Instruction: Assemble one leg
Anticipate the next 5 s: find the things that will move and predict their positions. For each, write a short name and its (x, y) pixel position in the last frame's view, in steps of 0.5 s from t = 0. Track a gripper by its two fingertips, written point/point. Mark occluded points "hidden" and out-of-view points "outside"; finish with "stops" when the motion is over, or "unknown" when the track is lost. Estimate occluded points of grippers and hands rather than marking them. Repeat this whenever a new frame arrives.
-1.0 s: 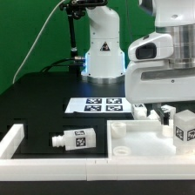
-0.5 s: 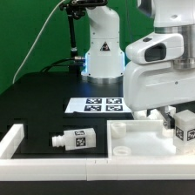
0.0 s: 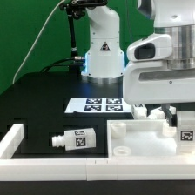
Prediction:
gripper: (178, 126)/outside (178, 124)/(193, 127) (183, 122)/(192, 128) (184, 119)/outside (180, 120)/outside (181, 119)/outside (177, 122)/outside (174, 126)/outside (182, 126)/outside (180, 125)/outside (184, 125)/(192, 131)

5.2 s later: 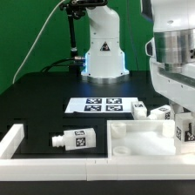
gripper: (183, 124)/(193, 131) (171, 126)/outside (169, 129)/outside (180, 128)/outside (183, 127)/(193, 133) (189, 127)/(190, 134) (187, 123)/outside (180, 123)/outside (175, 129)/outside (181, 130)/outside (187, 129)/(193, 134)

